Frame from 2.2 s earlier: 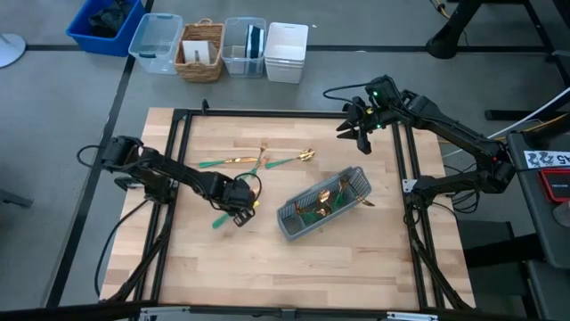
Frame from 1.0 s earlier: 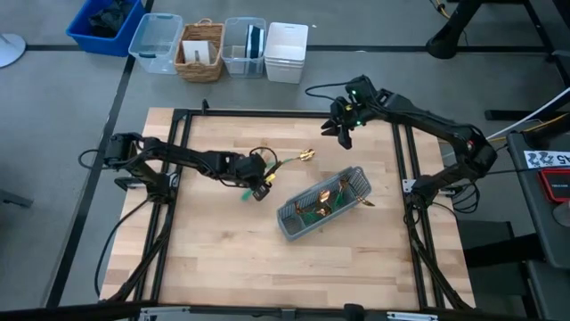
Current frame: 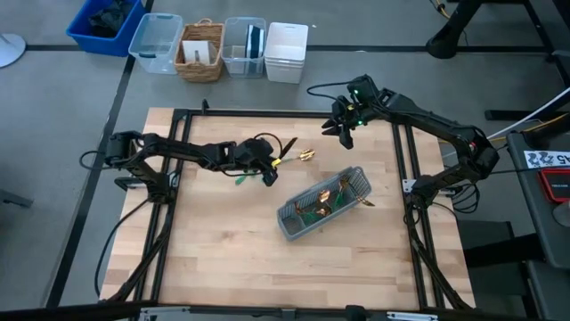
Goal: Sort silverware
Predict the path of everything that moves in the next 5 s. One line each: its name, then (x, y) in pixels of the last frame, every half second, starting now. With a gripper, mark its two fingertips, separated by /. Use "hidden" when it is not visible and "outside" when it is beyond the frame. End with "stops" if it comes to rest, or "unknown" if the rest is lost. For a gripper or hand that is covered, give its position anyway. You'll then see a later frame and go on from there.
gold knife with green handle: (281, 159) (284, 150) (286, 141) (289, 132) (291, 139) (293, 147) (294, 148) (294, 147) (294, 151) (296, 159) (297, 168)
robot's left gripper: (277, 161)/(278, 162) (284, 149)/(284, 150) (288, 139)/(289, 141) (290, 135)/(290, 136) (292, 145)/(292, 147) stops
robot's right gripper: (323, 133)/(323, 128) (323, 133)/(323, 128) (323, 134)/(323, 128) (324, 133)/(324, 127) (339, 126)/(339, 119) (339, 139)/(337, 133) (325, 136)/(326, 127) (304, 143)/(307, 135) (298, 149)/(302, 141) (292, 146)/(296, 138) (291, 140)/(295, 132)

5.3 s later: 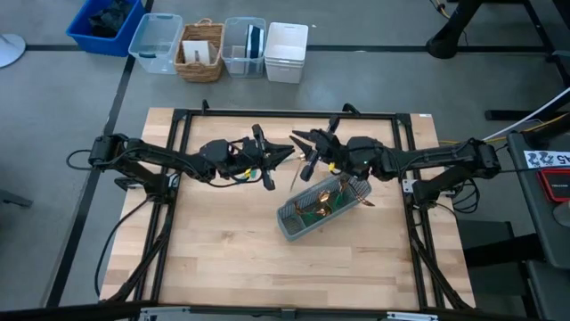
gold fork with green handle: (259, 160) (259, 160) (259, 160) (259, 160) (259, 160) (259, 160) (259, 160) (259, 160) (260, 162) (261, 164) (272, 166)
robot's left gripper: (294, 148)/(294, 150) (295, 153)/(296, 155) (294, 150)/(295, 152) (290, 157)/(290, 159) (273, 156)/(274, 157) (250, 164)/(251, 166) (256, 168)/(258, 172) (254, 166)/(257, 170) (256, 170)/(256, 170) (262, 173)/(262, 173) (266, 175)/(266, 175)
robot's right gripper: (291, 136)/(293, 131) (297, 136)/(297, 136) (306, 136)/(306, 135) (309, 137)/(310, 137) (332, 130)/(332, 129) (347, 131)/(347, 130) (345, 142)/(345, 141) stops

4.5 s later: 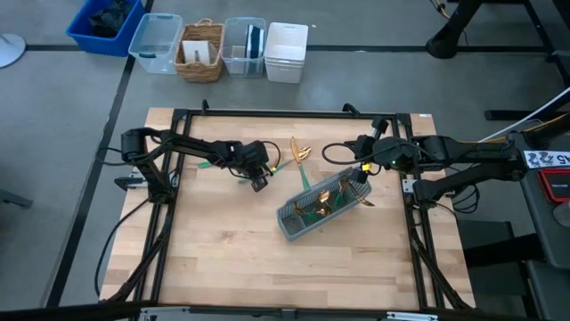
gold fork with green handle: (261, 164) (272, 166) (282, 167) (293, 169) (310, 176) (313, 177) (319, 179) (327, 182) (336, 185) (335, 195) (333, 200)
gold spoon with green handle: (258, 174) (262, 173) (266, 172) stops
robot's left gripper: (262, 173)/(262, 173) (266, 175)/(266, 175) (271, 158)/(271, 158) (294, 168)/(294, 168) (313, 175)/(313, 175) (313, 175)/(313, 175) (313, 176)/(313, 176) (314, 176)/(314, 178) (314, 168)/(314, 177) (313, 161)/(314, 170) (311, 150)/(312, 158)
robot's right gripper: (345, 144)/(346, 143) (346, 144)/(347, 144) (347, 146)/(347, 145) (344, 152)/(344, 152) (334, 173)/(334, 172) (320, 178)/(319, 167) (308, 184)/(306, 175) (308, 178)/(308, 178) (333, 180)/(333, 179) (336, 189)/(336, 188) (335, 192)/(334, 188)

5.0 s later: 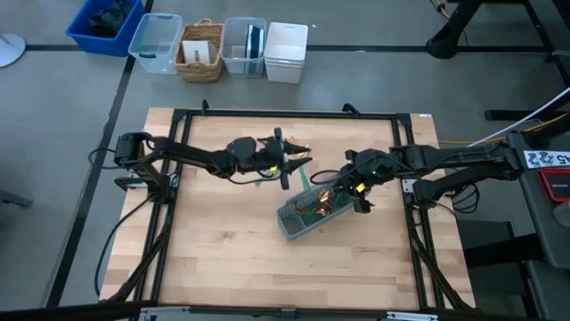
gold spoon with green handle: (270, 171) (270, 171) (270, 171) (270, 171) (268, 170) (269, 168) (272, 159) (278, 153) (288, 151) (294, 157) (295, 166)
robot's left gripper: (311, 150)/(312, 158) (287, 158)/(289, 164) (276, 163)/(278, 168) (272, 163)/(274, 169) (272, 164)/(273, 166) (274, 165)/(274, 165) (276, 157)/(276, 157) (282, 146)/(282, 146) (290, 147)/(291, 147) (295, 157)/(295, 157) (295, 168)/(295, 168)
robot's right gripper: (335, 192)/(334, 188) (336, 192)/(335, 187) (343, 186)/(343, 181) (350, 180)/(349, 175) (351, 179)/(350, 175) (351, 180)/(350, 175) (351, 180)/(350, 175) (342, 184)/(341, 179) (320, 174)/(320, 169) (314, 160)/(315, 155) (311, 166)/(312, 160)

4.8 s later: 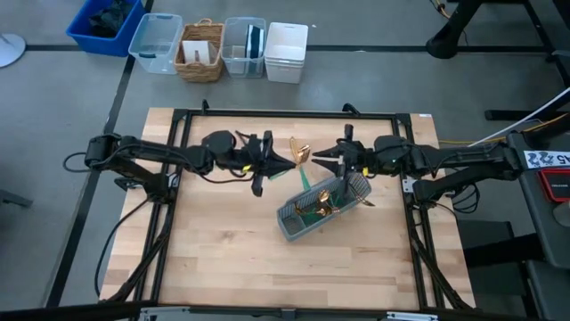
gold spoon with green handle: (296, 164) (295, 169) (295, 169) (298, 171) (302, 173) (311, 178) (327, 185) (334, 194) (332, 198) (330, 201) (328, 203)
robot's left gripper: (295, 165)/(295, 165) (294, 172)/(294, 172) (294, 171)/(294, 171) (294, 171)/(294, 171) (294, 172)/(294, 172) (295, 176)/(294, 181) (295, 177)/(294, 183) (294, 178)/(293, 184) (293, 172)/(293, 179) (293, 171)/(293, 177) (279, 162)/(280, 168)
robot's right gripper: (312, 159)/(313, 154) (303, 169)/(303, 164) (300, 172)/(300, 166) (294, 172)/(294, 167) (295, 173)/(295, 172) (322, 170)/(322, 169) (335, 179)/(335, 179) (331, 186)/(331, 185) (334, 187)/(333, 186) (335, 195)/(335, 190) (337, 193)/(337, 186)

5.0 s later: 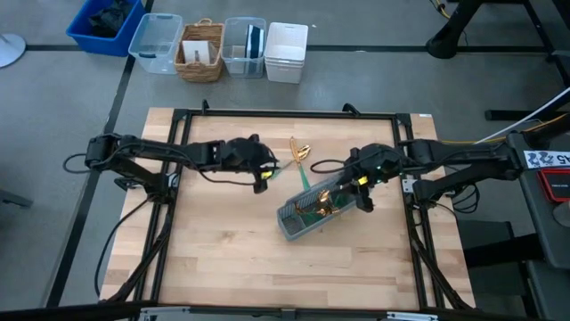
robot's left gripper: (279, 162)/(280, 168) (263, 144)/(264, 149) (276, 151)/(275, 156) (260, 154)/(260, 159) (255, 142)/(255, 146) stops
robot's right gripper: (337, 193)/(337, 186) (336, 183)/(336, 175) (318, 152)/(320, 145) (310, 121)/(314, 119) (302, 141)/(305, 140) (299, 155)/(303, 153) (298, 163)/(302, 161) (298, 168)/(303, 165) (300, 167)/(305, 163) stops

